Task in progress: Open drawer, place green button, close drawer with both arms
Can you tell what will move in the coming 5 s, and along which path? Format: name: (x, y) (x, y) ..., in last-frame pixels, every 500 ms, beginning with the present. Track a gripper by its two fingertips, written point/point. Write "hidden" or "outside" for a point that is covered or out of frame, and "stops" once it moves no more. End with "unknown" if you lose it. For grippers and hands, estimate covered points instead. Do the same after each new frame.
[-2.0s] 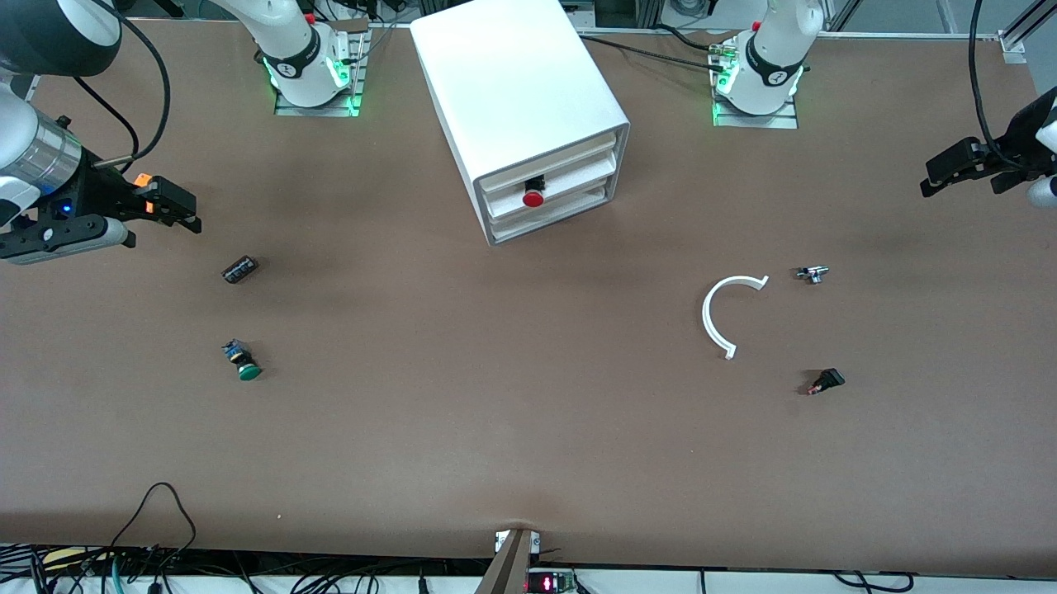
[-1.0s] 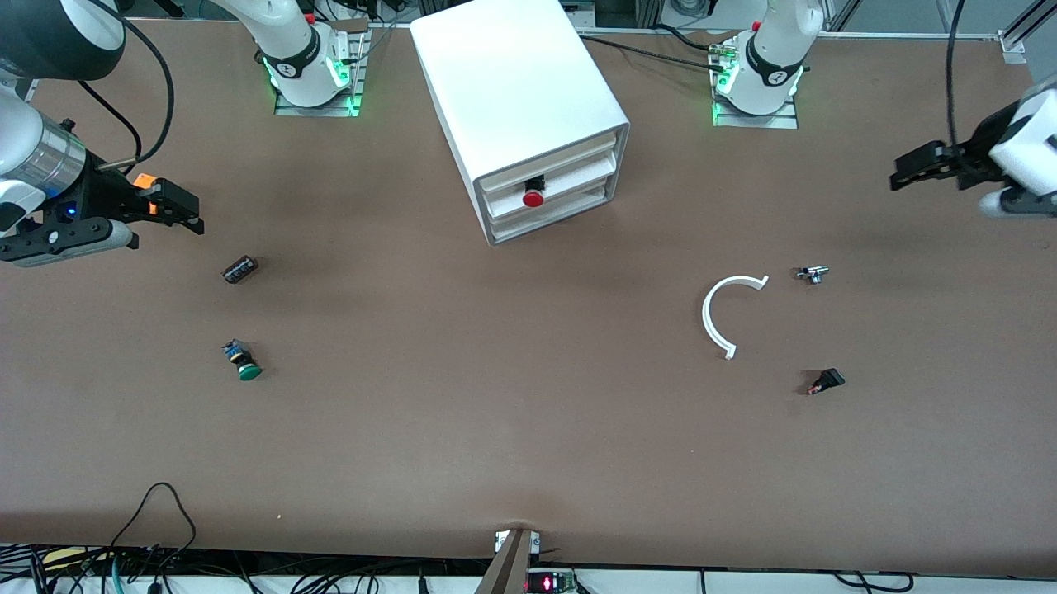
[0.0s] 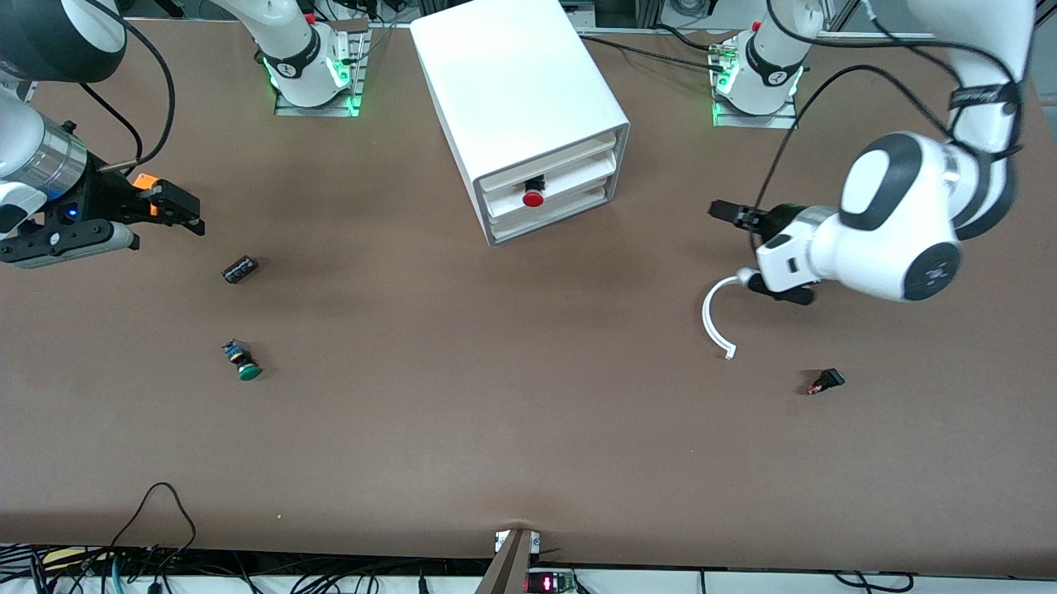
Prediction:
white drawer: (538, 191) (538, 191) (538, 191) (538, 191) (538, 191) (538, 191) (538, 191) (542, 197) (550, 209) (558, 222) (563, 230)
robot's left gripper: (711, 208)/(752, 222) (662, 214)/(687, 234) (616, 222)/(624, 244) (575, 202)/(578, 222) (561, 196)/(562, 206) (541, 188)/(542, 194) (542, 192)/(542, 194) (547, 206)/(547, 207) (556, 228)/(556, 230) (563, 247)/(564, 249) (576, 260)/(578, 263)
robot's right gripper: (140, 244)/(200, 231) (139, 244)/(198, 231) (138, 243)/(198, 231) (138, 244)/(198, 231) (138, 244)/(198, 231) (133, 245)/(193, 233) (144, 261)/(203, 250) (174, 308)/(228, 286) (194, 361)/(239, 335) (214, 374)/(256, 349) (217, 360)/(251, 339)

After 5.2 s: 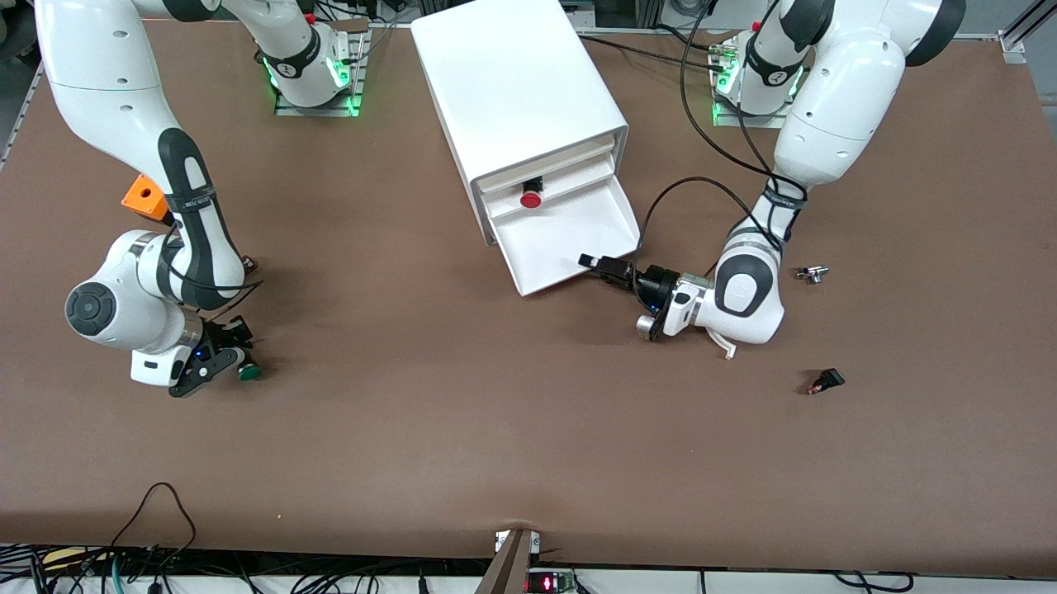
green push button: (243, 360) (262, 366) hidden hidden hidden hidden hidden (543, 243) stops
robot's left gripper: (579, 260)/(583, 266) (638, 268)/(652, 285) (710, 273)/(740, 295) (697, 281)/(743, 290) (689, 297)/(735, 281) (702, 305)/(747, 287) (695, 307)/(741, 289) (656, 309)/(699, 290) (627, 309)/(668, 289) (591, 300)/(629, 280) (571, 284)/(609, 265)
robot's right gripper: (225, 357)/(247, 343) (250, 355)/(263, 346) (321, 338)/(336, 332) (468, 261)/(486, 261) (520, 222)/(537, 223) (532, 232)/(548, 233) (537, 226)/(554, 228) (527, 229)/(556, 232) (475, 269)/(523, 275) (378, 305)/(431, 305) (293, 309)/(350, 302)

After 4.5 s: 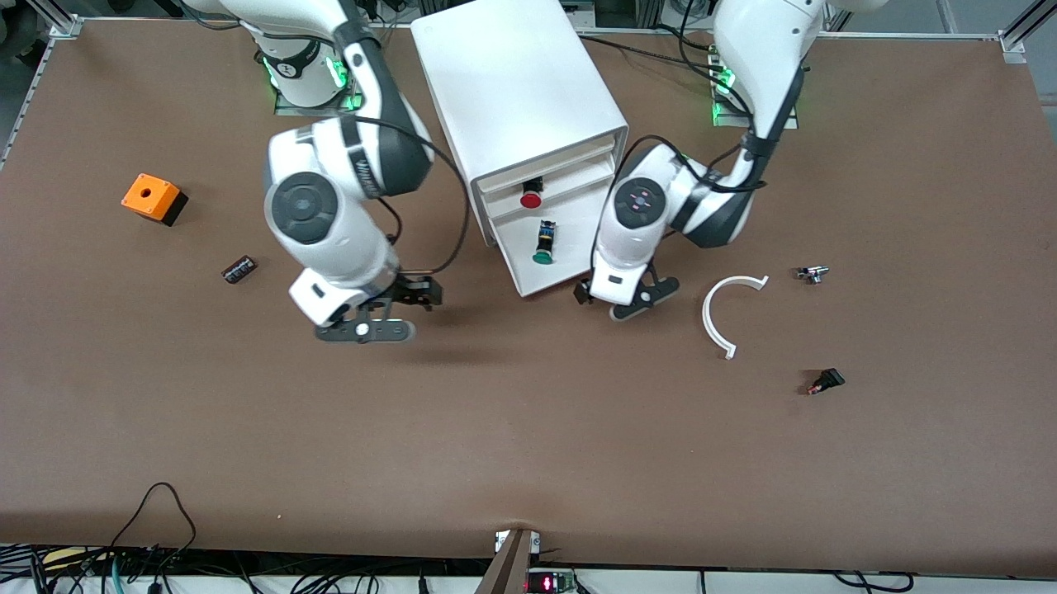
green push button: (543, 243) (542, 239) (526, 212) hidden hidden hidden hidden hidden hidden hidden hidden
white drawer: (565, 233) (562, 229) (545, 202) (539, 192) stops
robot's left gripper: (589, 299)/(628, 279) (571, 284)/(609, 265) (544, 255)/(582, 237) (528, 232)/(566, 217) (527, 225)/(565, 211) (551, 245)/(590, 228) (594, 280)/(638, 265) (676, 288)/(726, 281) (750, 274)/(803, 270) (842, 242)/(900, 241) (911, 214)/(976, 215)
robot's right gripper: (375, 305)/(428, 305) (289, 309)/(346, 301) (215, 269)/(271, 258) (156, 241)/(216, 225) (127, 226)/(186, 207) (122, 215)/(183, 197) (112, 218)/(176, 199) (106, 221)/(171, 203) (98, 232)/(165, 215) (115, 225)/(180, 210) (114, 225)/(180, 210)

